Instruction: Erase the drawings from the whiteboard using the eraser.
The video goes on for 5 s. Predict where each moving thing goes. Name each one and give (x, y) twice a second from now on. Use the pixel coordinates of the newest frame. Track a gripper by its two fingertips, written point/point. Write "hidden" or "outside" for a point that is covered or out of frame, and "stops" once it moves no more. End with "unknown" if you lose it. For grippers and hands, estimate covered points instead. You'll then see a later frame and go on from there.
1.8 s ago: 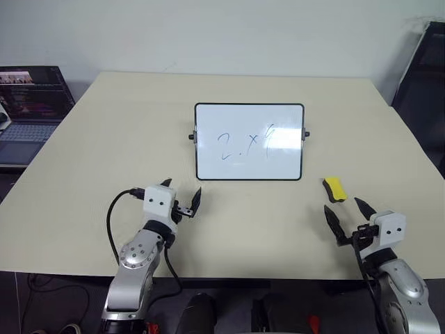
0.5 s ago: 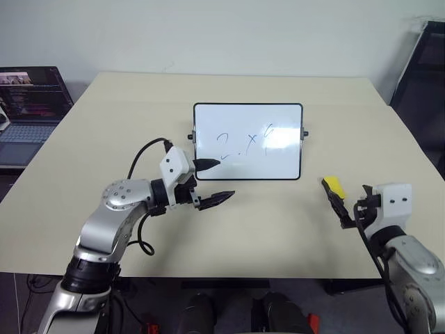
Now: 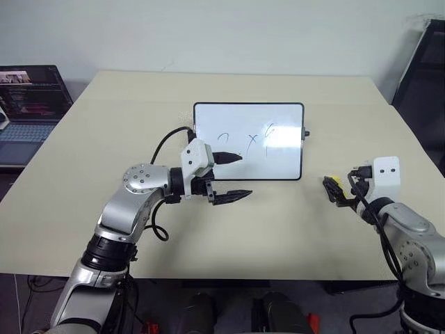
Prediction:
yellow and black eraser: (334, 189) (334, 189) (334, 189) (326, 187) (318, 185) (301, 168) (286, 152) (270, 136) (272, 132) (271, 134) (267, 138)
left gripper: (243, 158)/(253, 191) (243, 166)/(250, 200) (241, 168)/(250, 201) (233, 159)/(246, 189) (224, 151)/(242, 176) (224, 147)/(243, 171) (226, 145)/(246, 169) (228, 143)/(248, 166) (229, 146)/(249, 169) (231, 149)/(250, 173) (231, 150)/(250, 175)
right gripper: (324, 176)/(353, 171) (322, 181)/(350, 177) (323, 184)/(340, 177) (314, 182)/(331, 177) (306, 181)/(322, 177) (288, 166)/(305, 162) (276, 152)/(290, 146) (263, 138)/(275, 130) (264, 135)/(276, 126) (263, 137)/(275, 128) (259, 142)/(271, 133)

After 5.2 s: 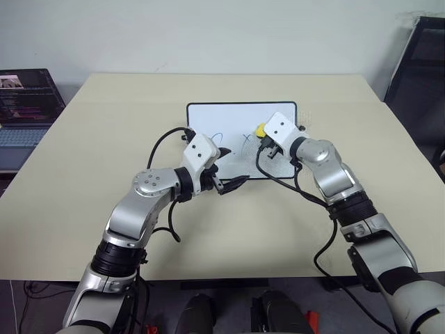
yellow and black eraser: (266, 133) (271, 153) (270, 150) (273, 156) (280, 162) (272, 151) (265, 139) (257, 137) (258, 141) (256, 143) (257, 145)
left gripper: (232, 151)/(250, 175) (232, 151)/(250, 176) (232, 153)/(250, 178) (218, 155)/(238, 177) (193, 156)/(218, 171) (199, 155)/(222, 172) (204, 154)/(227, 172) (214, 158)/(234, 178) (213, 164)/(232, 184) stops
right gripper: (259, 136)/(270, 127) (264, 157)/(275, 148) (262, 154)/(274, 145) (263, 158)/(276, 150) (266, 159)/(281, 154) (259, 149)/(274, 142) (252, 139)/(266, 131) (250, 141)/(261, 131) (250, 146)/(261, 136) (249, 149)/(259, 137) (250, 150)/(259, 139)

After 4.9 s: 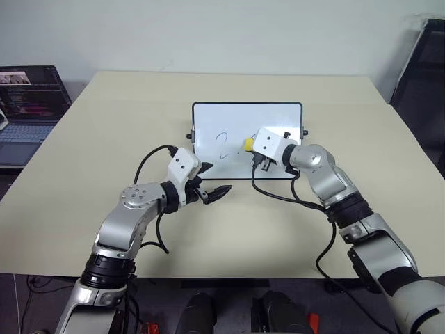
yellow and black eraser: (256, 146) (259, 141) (261, 143) (260, 138) (257, 157) (249, 160) (243, 155) (246, 155) (261, 157) (273, 166) (253, 151)
left gripper: (213, 165)/(233, 185) (215, 164)/(234, 185) (216, 164)/(234, 185) (216, 164)/(234, 185) (213, 168)/(232, 189) (212, 169)/(232, 190) (213, 168)/(232, 189) (211, 168)/(231, 188) (203, 167)/(224, 186) (176, 156)/(202, 167) (176, 155)/(202, 168)
right gripper: (249, 151)/(259, 140) (252, 146)/(262, 135) (253, 148)/(264, 137) (253, 143)/(263, 132) (250, 162)/(258, 150) (242, 166)/(251, 153) (237, 161)/(244, 148) (240, 161)/(248, 148) (252, 161)/(262, 151) (258, 165)/(275, 160) (241, 152)/(254, 144)

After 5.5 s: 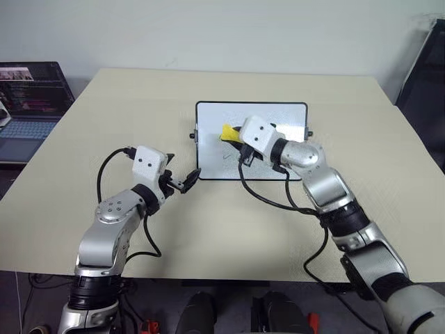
yellow and black eraser: (234, 136) (230, 135) (229, 138) (227, 142) (227, 146) (227, 149) (226, 151) (235, 151) (235, 156) (262, 151) (315, 170)
left gripper: (175, 154)/(201, 168) (181, 153)/(206, 167) (185, 155)/(210, 169) (188, 156)/(213, 172) (189, 159)/(213, 176) (189, 163)/(212, 179) (190, 166)/(212, 182) (192, 165)/(213, 182) (192, 165)/(215, 182) (201, 154)/(224, 173) (248, 160)/(262, 186)
right gripper: (223, 140)/(234, 127) (221, 140)/(231, 127) (221, 143)/(230, 130) (220, 148)/(228, 135) (220, 152)/(228, 139) (221, 156)/(227, 142) (220, 158)/(225, 144) (229, 158)/(234, 144) (230, 163)/(235, 149) (251, 154)/(263, 144) (303, 168)/(320, 163)

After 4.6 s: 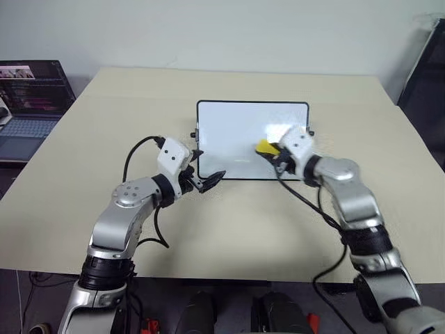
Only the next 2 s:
yellow and black eraser: (268, 150) (326, 175) hidden hidden (341, 191)
left gripper: (204, 152)/(226, 171) (259, 162)/(271, 190) (253, 167)/(266, 192) (216, 168)/(236, 186) (169, 182)/(197, 189)
right gripper: (256, 152)/(270, 143) (315, 173)/(332, 168) (316, 180)/(336, 175) (299, 181)/(324, 174) (288, 184)/(318, 174)

